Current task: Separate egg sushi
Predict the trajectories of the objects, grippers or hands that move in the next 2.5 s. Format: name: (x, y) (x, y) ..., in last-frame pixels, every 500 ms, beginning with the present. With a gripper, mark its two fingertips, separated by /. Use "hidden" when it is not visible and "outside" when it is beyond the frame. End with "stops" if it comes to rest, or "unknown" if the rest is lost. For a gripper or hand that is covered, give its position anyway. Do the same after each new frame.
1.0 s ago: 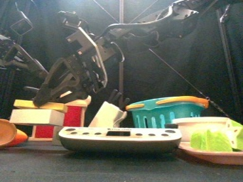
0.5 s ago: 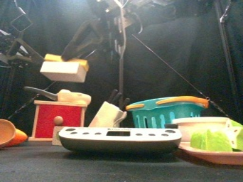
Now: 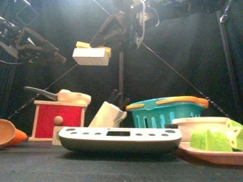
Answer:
yellow toy egg topping: (94, 49) (98, 53) (99, 53) (100, 54) (101, 56) (104, 57)
white toy rice block: (92, 57) (96, 60) (97, 60) (97, 61) (98, 63) (97, 61)
left gripper: (58, 50)/(66, 60) (71, 44)/(79, 59) (90, 56)/(87, 69) (98, 59)/(95, 63) (97, 60)/(95, 63) (96, 58)/(94, 62)
right gripper: (92, 45)/(96, 49) (96, 49)/(100, 52) (97, 49)/(101, 52) (98, 50)/(101, 53) (99, 52)/(103, 55) (103, 53)/(106, 56)

